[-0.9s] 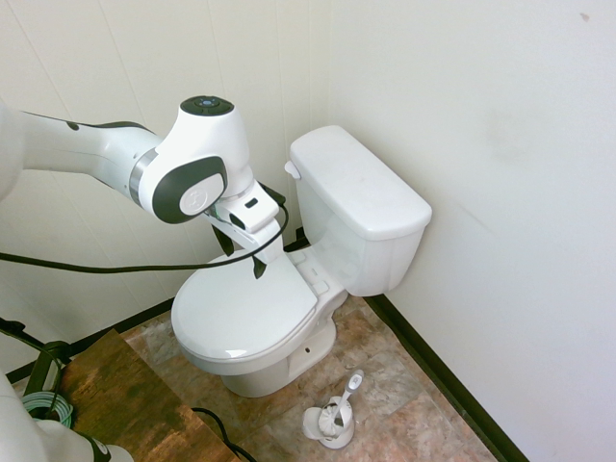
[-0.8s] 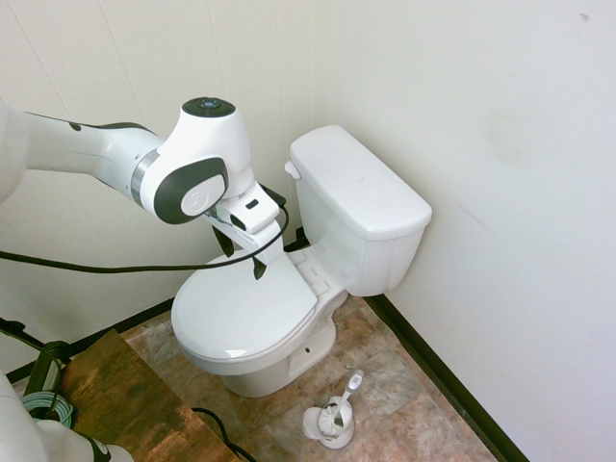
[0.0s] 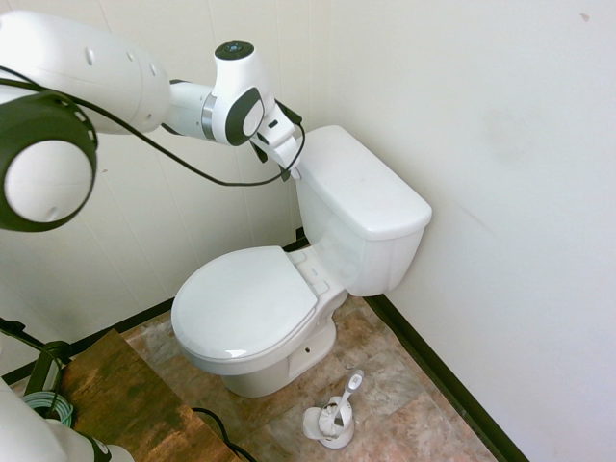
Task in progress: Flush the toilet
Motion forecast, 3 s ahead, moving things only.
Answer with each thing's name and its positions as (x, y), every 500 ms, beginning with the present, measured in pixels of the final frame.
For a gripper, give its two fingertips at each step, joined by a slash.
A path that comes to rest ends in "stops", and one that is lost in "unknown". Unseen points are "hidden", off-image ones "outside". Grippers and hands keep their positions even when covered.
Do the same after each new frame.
robot gripper: (264, 163)/(285, 181) (272, 152)/(291, 169) (277, 151)/(292, 163) (282, 155)/(291, 162) (288, 162)/(291, 163) (289, 170)/(291, 170) (289, 171)/(292, 172)

